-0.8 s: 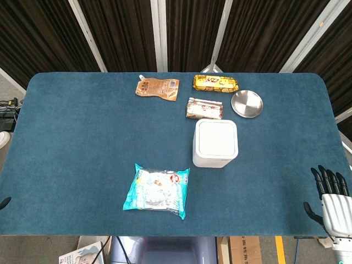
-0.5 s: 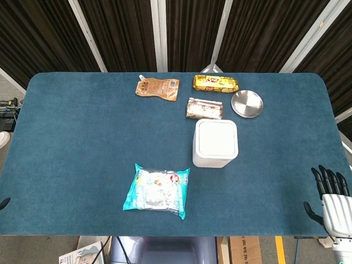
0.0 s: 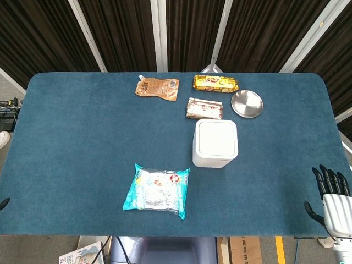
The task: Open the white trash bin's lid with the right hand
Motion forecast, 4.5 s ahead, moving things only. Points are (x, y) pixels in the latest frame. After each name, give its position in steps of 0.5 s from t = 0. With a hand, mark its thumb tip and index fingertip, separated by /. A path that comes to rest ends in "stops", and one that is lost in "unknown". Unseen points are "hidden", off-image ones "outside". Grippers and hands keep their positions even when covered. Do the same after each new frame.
right robot hand: (306, 202)/(313, 168) (299, 202)/(306, 167) (279, 184)/(272, 154) (252, 176)/(236, 151) (235, 171)/(220, 150) (232, 169)/(217, 150) (235, 166)/(224, 143) (256, 167)/(256, 135) (291, 185)/(297, 152) (298, 195)/(304, 164)

